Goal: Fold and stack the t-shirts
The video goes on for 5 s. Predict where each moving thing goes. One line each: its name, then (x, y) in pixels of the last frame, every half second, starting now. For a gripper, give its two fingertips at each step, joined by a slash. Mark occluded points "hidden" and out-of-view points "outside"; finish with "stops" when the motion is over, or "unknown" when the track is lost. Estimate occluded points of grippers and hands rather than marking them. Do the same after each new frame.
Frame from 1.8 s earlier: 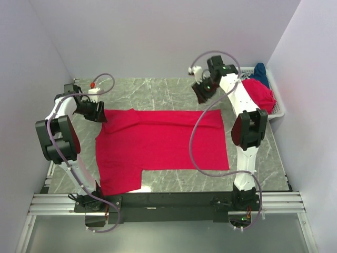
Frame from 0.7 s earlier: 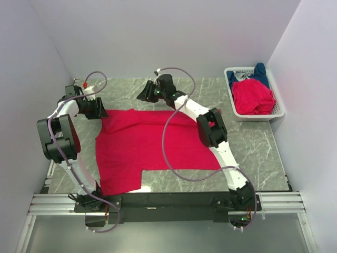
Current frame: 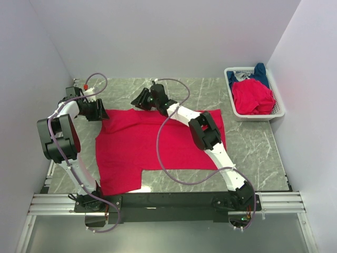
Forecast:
robot's right gripper: (131, 104)/(135, 106) (130, 110)/(133, 112) (129, 114)/(129, 114) (128, 114)/(128, 114) (128, 116)/(128, 116) (129, 117)/(129, 117) stops

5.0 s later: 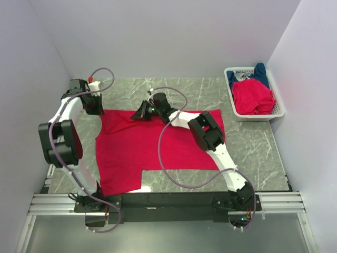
robot's left gripper: (105, 114)/(105, 114) (106, 124)/(106, 124) (108, 134)/(108, 134) (113, 145)/(113, 145) (111, 142)/(116, 146) (130, 117)/(137, 122) (128, 116)/(137, 119) (121, 114)/(129, 116) (114, 118)/(122, 119) (113, 119)/(121, 120) (112, 120)/(120, 121)
robot's right gripper: (131, 118)/(131, 118) (134, 121)/(134, 121) (137, 129)/(137, 129) (139, 136)/(139, 136) (146, 132)/(152, 133) (211, 115)/(216, 118) (213, 120)/(219, 123) (214, 121)/(219, 123) (218, 124)/(223, 123) (215, 125)/(220, 123) (216, 128)/(220, 126)

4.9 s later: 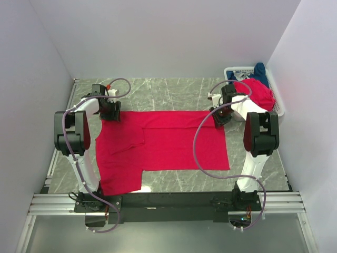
red t-shirt: (157, 147) (157, 147) (157, 147) (157, 147) (155, 146) (154, 145) (152, 141) (151, 139) (151, 139) (151, 133) (151, 132)
robot's left gripper: (112, 120)/(120, 121) (112, 120)/(120, 121) (112, 120)/(116, 120) (111, 120)/(115, 120) (106, 120)/(113, 120) (104, 120)/(111, 120) (100, 117)/(107, 116) (98, 113)/(107, 113) (103, 133)/(111, 132) (104, 125)/(113, 124) (97, 132)/(106, 138)
robot's right gripper: (216, 128)/(219, 126) (217, 128)/(220, 126) (219, 127)/(219, 127) (220, 132)/(220, 132) (211, 125)/(220, 120) (209, 117)/(211, 116) (209, 112)/(211, 111) (205, 105)/(211, 102) (206, 120)/(210, 118) (208, 109)/(214, 105) (215, 131)/(221, 125)

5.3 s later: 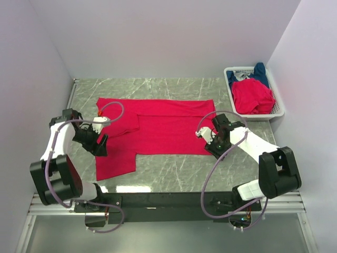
red t-shirt: (151, 132) (151, 132) (151, 132) (151, 132) (151, 131) (151, 132) (154, 125) (156, 122) stops
robot's left gripper: (99, 148)/(107, 155) (98, 152)/(106, 159) (97, 157)/(104, 167) (98, 154)/(102, 163) (102, 160)/(102, 160) (95, 155)/(95, 155) (96, 135)/(96, 135) (100, 125)/(100, 125) (103, 121)/(103, 121) (105, 119)/(105, 119) (89, 123)/(96, 126)
robot's right gripper: (218, 160)/(222, 154) (215, 157)/(217, 152) (217, 154)/(217, 154) (216, 153)/(216, 153) (217, 153)/(217, 153) (222, 150)/(222, 150) (222, 133)/(222, 133) (221, 124)/(221, 124) (220, 122)/(220, 122) (220, 123)/(220, 123) (220, 120)/(225, 117)

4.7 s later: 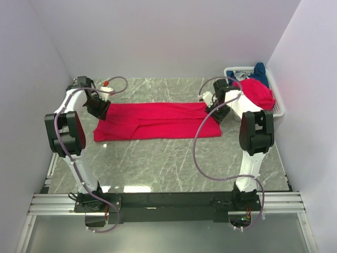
red t-shirt: (157, 121) (157, 121) (157, 121) (157, 122) (156, 127) stops
robot's left gripper: (100, 117)/(105, 120) (91, 131)/(98, 132) (95, 135)/(100, 136) (98, 138)/(100, 139) (95, 146)/(95, 146) (87, 144)/(93, 144) (91, 138)/(97, 137) (95, 141)/(100, 139) (96, 143)/(101, 142) stops
robot's right gripper: (218, 124)/(222, 119) (220, 128)/(225, 126) (216, 131)/(221, 130) (216, 135)/(219, 135) (221, 138)/(221, 138) (217, 130)/(221, 129) (166, 133)/(169, 132) (135, 147)/(141, 147) (127, 151)/(132, 152) (125, 151)/(130, 152) (125, 154)/(129, 155)

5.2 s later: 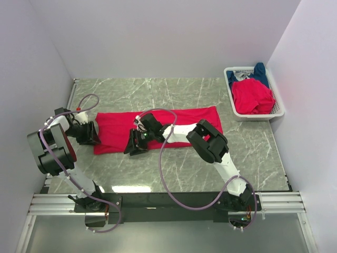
robot's left gripper: (95, 144)/(101, 142) (95, 144)/(101, 142) (95, 143)/(100, 142) (97, 141)/(97, 141) (95, 135)/(95, 135) (97, 125)/(97, 125) (101, 116)/(101, 116) (106, 114)/(106, 114) (102, 109)/(108, 107) (124, 129)/(130, 131) (124, 131)/(131, 135)
robot's right gripper: (125, 154)/(130, 155) (127, 153)/(132, 154) (131, 152)/(131, 152) (131, 151)/(131, 151) (130, 146)/(130, 146) (129, 133)/(129, 133) (132, 121)/(132, 121) (141, 124)/(143, 124) (173, 129)/(174, 128) (189, 137)/(189, 137) (192, 137)/(192, 137)

